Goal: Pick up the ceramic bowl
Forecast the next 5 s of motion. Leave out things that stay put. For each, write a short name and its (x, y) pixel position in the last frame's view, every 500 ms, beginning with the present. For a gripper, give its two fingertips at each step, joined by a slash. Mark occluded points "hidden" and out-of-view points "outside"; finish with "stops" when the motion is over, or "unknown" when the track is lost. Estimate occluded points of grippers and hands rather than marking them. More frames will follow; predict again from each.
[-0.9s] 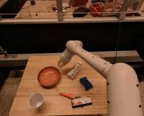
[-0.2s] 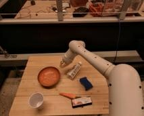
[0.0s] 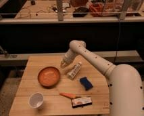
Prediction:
robot's right gripper: (65, 69)/(60, 66) (65, 69)/(60, 66) (66, 69)/(59, 65) (64, 68)/(59, 65) (63, 66)/(59, 64) (64, 67)/(57, 62) (64, 66)/(57, 63) (65, 68)/(55, 64) (63, 67)/(56, 64) (65, 68)/(54, 64) (65, 69)/(52, 64)

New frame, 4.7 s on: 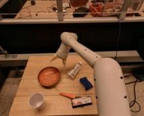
robot's right gripper: (65, 68)/(53, 63) (65, 69)/(51, 65) (65, 70)/(51, 65) (65, 70)/(51, 66) (65, 70)/(51, 67) (64, 71)/(50, 68) (64, 73)/(50, 70) (64, 74)/(50, 71) (64, 75)/(50, 73) (61, 76)/(54, 75) (58, 75)/(57, 75)

